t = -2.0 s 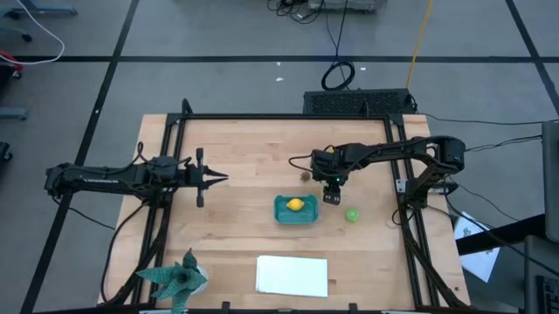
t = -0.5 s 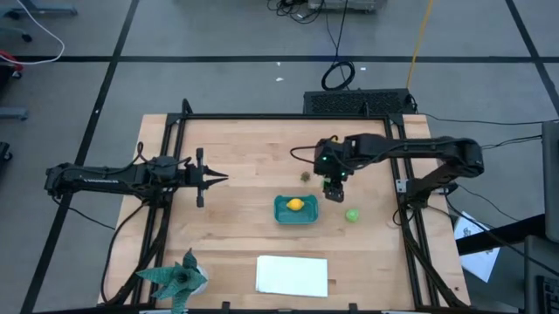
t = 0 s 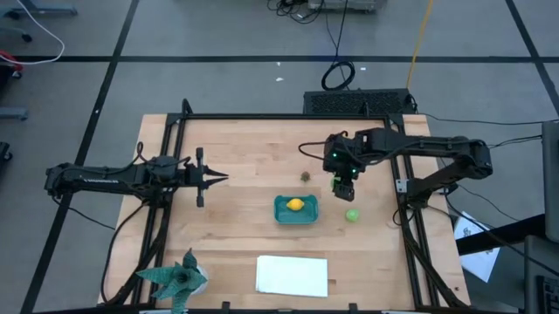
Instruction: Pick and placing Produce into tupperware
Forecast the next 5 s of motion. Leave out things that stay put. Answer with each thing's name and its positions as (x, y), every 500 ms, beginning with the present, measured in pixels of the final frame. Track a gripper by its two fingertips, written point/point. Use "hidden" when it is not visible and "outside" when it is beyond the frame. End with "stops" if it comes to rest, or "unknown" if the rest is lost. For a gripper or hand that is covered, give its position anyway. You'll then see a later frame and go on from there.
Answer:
green lime: (335, 183) (339, 186) (336, 186) (329, 184) (320, 180) (314, 181) (309, 189) (305, 196) (304, 198) (304, 200) (304, 204)
robot's right gripper: (333, 189)/(335, 180) (338, 193)/(339, 183) (335, 193)/(336, 183) (327, 193)/(327, 183) (319, 185)/(318, 176) (310, 189)/(309, 179) (309, 198)/(306, 189) (307, 205)/(302, 198) (305, 203)/(299, 196) (306, 203)/(301, 195) (306, 211)/(301, 203)

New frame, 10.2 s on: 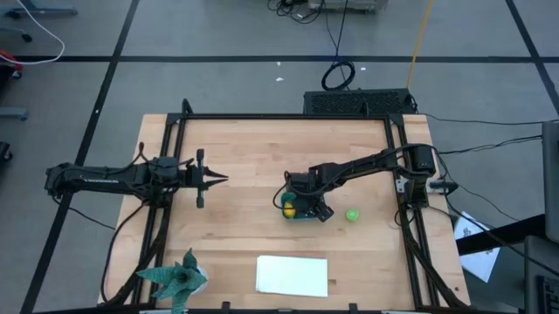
robot's right gripper: (307, 211)/(299, 202) (306, 210)/(298, 200) (306, 210)/(297, 199) (305, 205)/(297, 193) (302, 201)/(295, 191) (299, 197)/(298, 196) (303, 195)/(303, 195) (316, 189)/(316, 189) (331, 199)/(331, 199) (336, 204)/(336, 204) (340, 206)/(340, 206)

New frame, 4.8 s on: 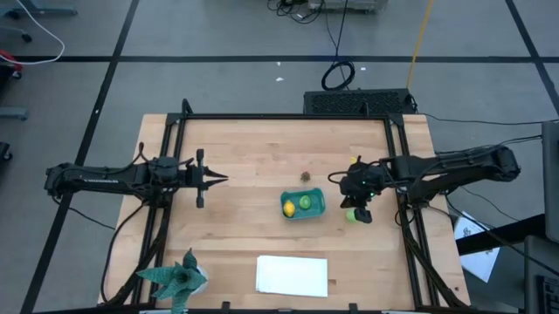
robot's right gripper: (340, 206)/(340, 206) (340, 206)/(340, 206) (346, 209)/(346, 209) (354, 214)/(354, 214) (359, 215)/(359, 215) (354, 209)/(354, 209) (354, 210)/(354, 209) (349, 217)/(350, 203) (351, 220)/(353, 205) stops

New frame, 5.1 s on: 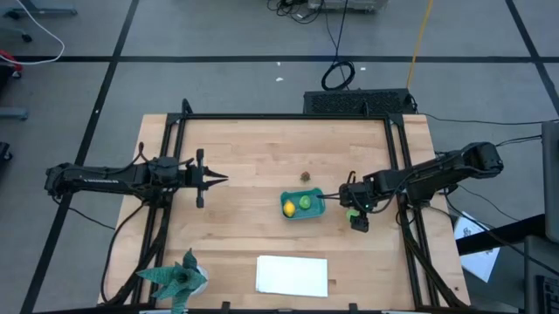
light green round fruit: (352, 215) (352, 214) (353, 214) (351, 213) (347, 210) (344, 204) (341, 197) (332, 195) (323, 193) (316, 191) (311, 193)
robot's right gripper: (350, 223)/(352, 209) (349, 222)/(351, 209) (350, 220)/(351, 209) (348, 220)/(349, 209) (345, 218)/(346, 207) (343, 211)/(343, 200) (341, 203)/(342, 191) (341, 202)/(342, 190) (327, 201)/(327, 189) (313, 195)/(313, 183) (312, 197)/(311, 185)

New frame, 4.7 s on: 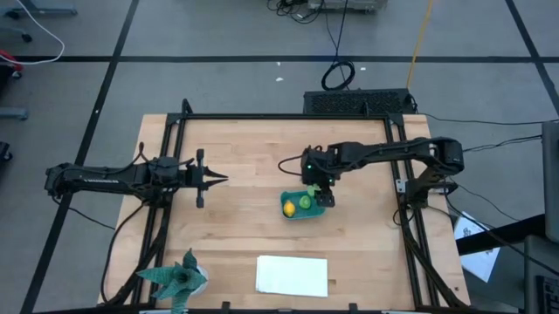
light green round fruit: (314, 190) (310, 195) (308, 198) (308, 200) stops
robot's right gripper: (313, 196)/(313, 185) (311, 200)/(309, 188) (310, 203)/(305, 191) (310, 205)/(305, 194) (311, 206)/(306, 195) (310, 206)/(304, 195) (309, 208)/(304, 197) (309, 207)/(304, 196) (309, 204)/(305, 193) (310, 205)/(306, 194) (314, 207)/(309, 196)

